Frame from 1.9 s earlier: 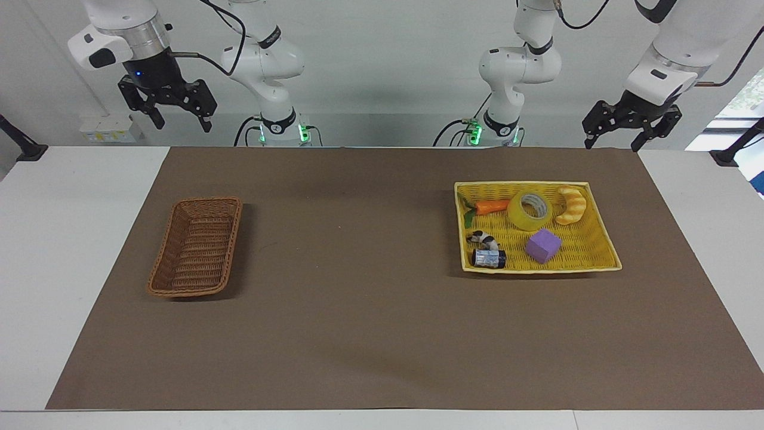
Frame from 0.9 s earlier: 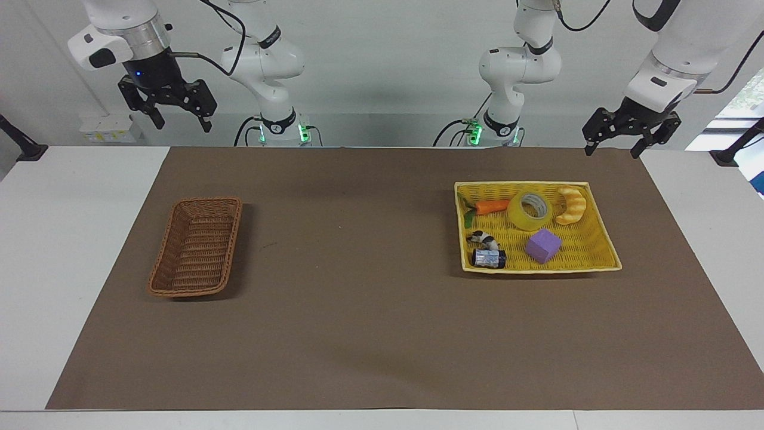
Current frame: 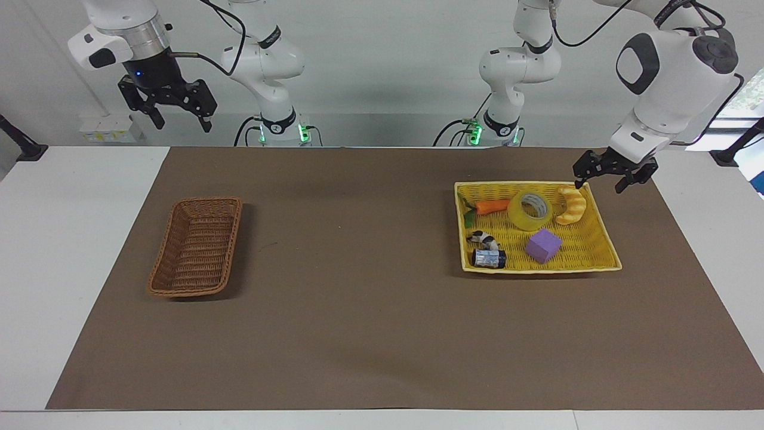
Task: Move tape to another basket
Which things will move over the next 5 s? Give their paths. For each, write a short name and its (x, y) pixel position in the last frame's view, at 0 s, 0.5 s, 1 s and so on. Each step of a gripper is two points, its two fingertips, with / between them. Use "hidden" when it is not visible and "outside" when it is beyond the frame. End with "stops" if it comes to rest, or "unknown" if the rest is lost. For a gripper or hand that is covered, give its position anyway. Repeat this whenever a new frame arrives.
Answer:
yellow tape roll: (529, 211) (529, 211) (530, 210) (534, 208) (551, 203) (558, 198) (519, 190) (449, 176) (390, 160) (353, 144) (340, 136)
robot's left gripper: (580, 186)/(618, 190) (555, 199)/(588, 205) (539, 207)/(562, 212) (541, 217)/(547, 218) (561, 211)/(568, 212) (579, 204)/(586, 204) (532, 195)/(540, 194) (461, 179)/(469, 178) (401, 170)/(409, 170) (358, 153)/(366, 155) (349, 147)/(357, 149)
robot's right gripper: (163, 125)/(207, 129) (163, 125)/(207, 129) (163, 125)/(207, 129) (163, 125)/(207, 129) (163, 125)/(207, 129) (163, 125)/(207, 129) (163, 125)/(207, 129) (197, 131)/(234, 125) (229, 138)/(261, 126) (266, 150)/(294, 132) (284, 149)/(307, 129)

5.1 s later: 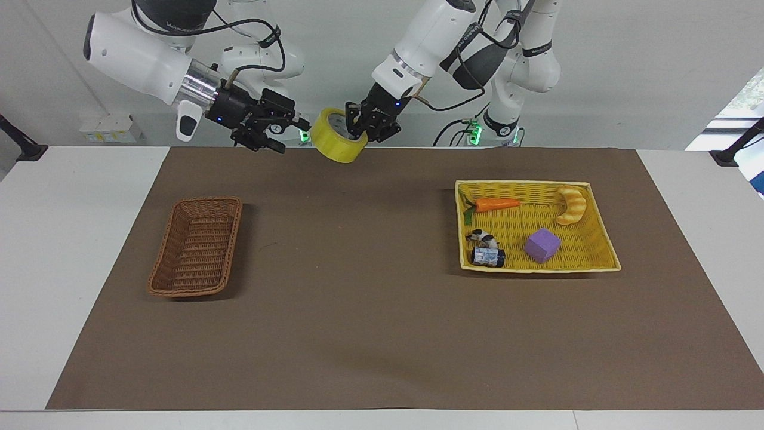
yellow tape roll: (338, 135) (337, 137) (336, 137) (333, 138) (326, 141) (299, 141) (230, 161) (211, 225) (199, 233) (206, 234) (203, 238)
robot's left gripper: (348, 147)/(356, 150) (346, 148)/(354, 151) (345, 148)/(353, 150) (345, 148)/(353, 150) (336, 143)/(355, 150) (386, 154)/(418, 158) (474, 192)/(504, 190) (551, 200)/(587, 199) (586, 168)/(628, 169) (592, 167)/(634, 168) (592, 167)/(634, 168)
robot's right gripper: (286, 149)/(308, 128) (298, 141)/(320, 119) (307, 140)/(329, 118) (311, 140)/(332, 122) (307, 137)/(323, 128) (284, 137)/(299, 127) (215, 154)/(225, 148) (201, 218)/(208, 216) (188, 225)/(194, 223) (197, 227)/(203, 223) (186, 229)/(197, 222)

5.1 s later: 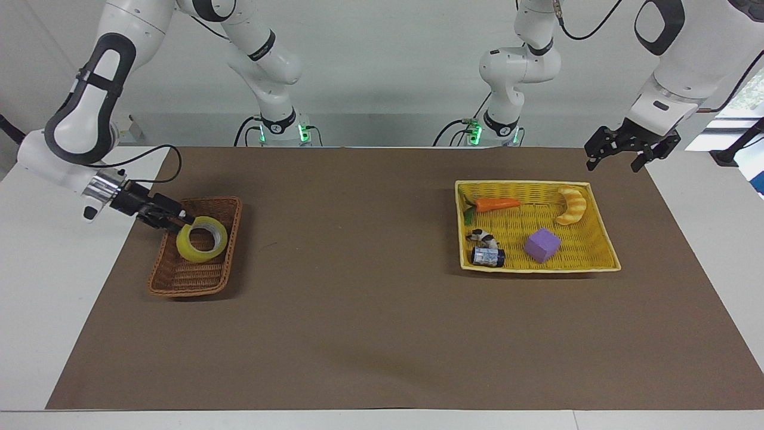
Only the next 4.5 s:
robot's right gripper: (182, 230)/(194, 222) (171, 236)/(202, 229) (206, 225)/(243, 225) (206, 192)/(245, 194) (164, 137)/(204, 142) (159, 124)/(198, 129) stops

